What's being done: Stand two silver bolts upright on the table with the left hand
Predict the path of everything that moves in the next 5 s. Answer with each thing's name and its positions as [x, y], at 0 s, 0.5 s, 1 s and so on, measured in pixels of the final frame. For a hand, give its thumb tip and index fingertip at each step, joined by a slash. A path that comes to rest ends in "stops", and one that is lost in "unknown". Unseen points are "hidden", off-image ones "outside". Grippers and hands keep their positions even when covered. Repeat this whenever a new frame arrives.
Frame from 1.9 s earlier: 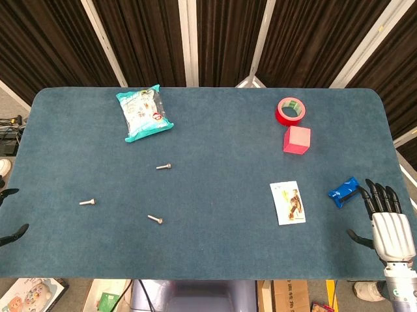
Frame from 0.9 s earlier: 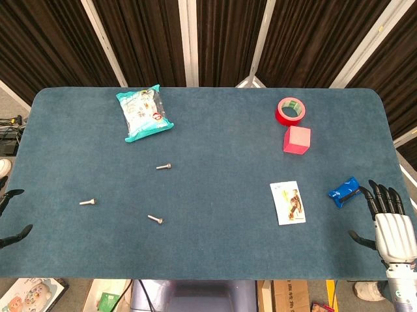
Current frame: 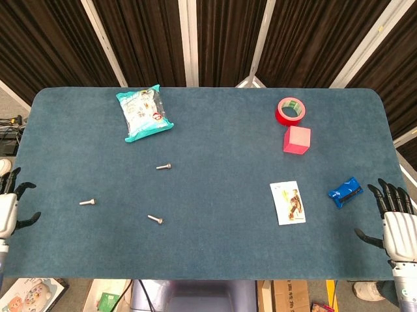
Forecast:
silver bolt: [87, 202] [87, 202] [87, 202] [87, 202] [87, 202] [87, 202] [87, 203] [88, 201] [85, 197] [79, 193] [73, 189]
left robot hand: [40, 213]/[36, 187] [60, 205]/[60, 187] [75, 204]/[76, 191] [81, 206]/[82, 196] [82, 206]/[83, 198] [82, 206]/[83, 200] [82, 206]/[82, 202] [81, 203]/[82, 200] [78, 199]/[79, 195] [72, 194]/[73, 190] [68, 189]/[70, 185]

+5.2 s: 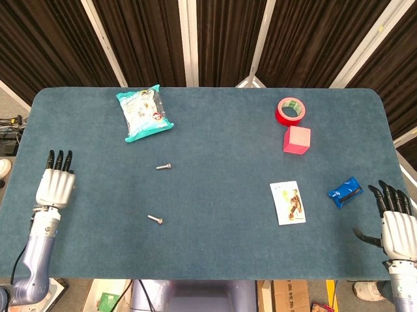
left robot hand: [67, 187]/[69, 183] [66, 190]/[68, 187] [65, 192]/[68, 189] [65, 194]/[70, 187] [89, 199]/[104, 181] [134, 222]/[143, 205] [145, 221]/[151, 209] [147, 220]/[153, 211] [149, 220]/[152, 214] stops
right robot hand: [353, 229]/[368, 186] [354, 229]/[369, 185] [354, 228]/[371, 185] [355, 228]/[372, 185] [355, 228]/[372, 185] [357, 228]/[375, 185] [358, 227]/[378, 185] [360, 227]/[381, 185] stops

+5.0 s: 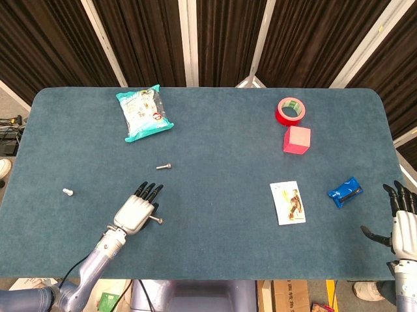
silver bolt: [155, 219] [154, 218] [150, 209] hidden hidden hidden hidden hidden [168, 221] stops
left robot hand: [149, 219]/[152, 214] [148, 218]/[151, 213] [145, 209]/[148, 205] [145, 209]/[148, 205] [154, 217]/[157, 213] [162, 220]/[165, 216] [166, 221]/[170, 218] [164, 222]/[173, 218] [153, 210]/[163, 199] [134, 179]/[137, 163] [141, 169]/[143, 155]

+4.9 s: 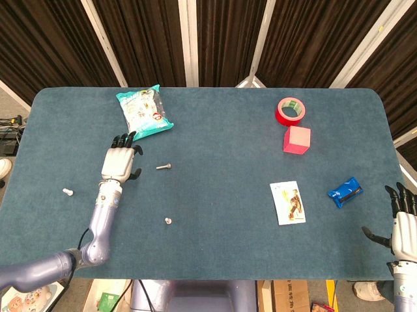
left robot hand: [140, 169]/[141, 155] [149, 169]/[150, 157] [152, 171]/[153, 159] [155, 172]/[155, 162] [157, 171]/[158, 165] [159, 170]/[160, 165] [158, 168]/[159, 164] [155, 164]/[157, 161] stops

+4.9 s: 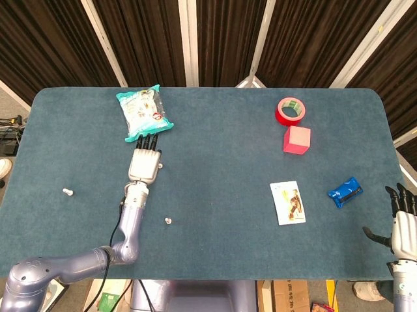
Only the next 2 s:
left robot hand: [156, 165]/[158, 161] [160, 168]/[162, 155] [156, 166]/[160, 142] [57, 195]/[53, 160] [42, 225]/[35, 187]

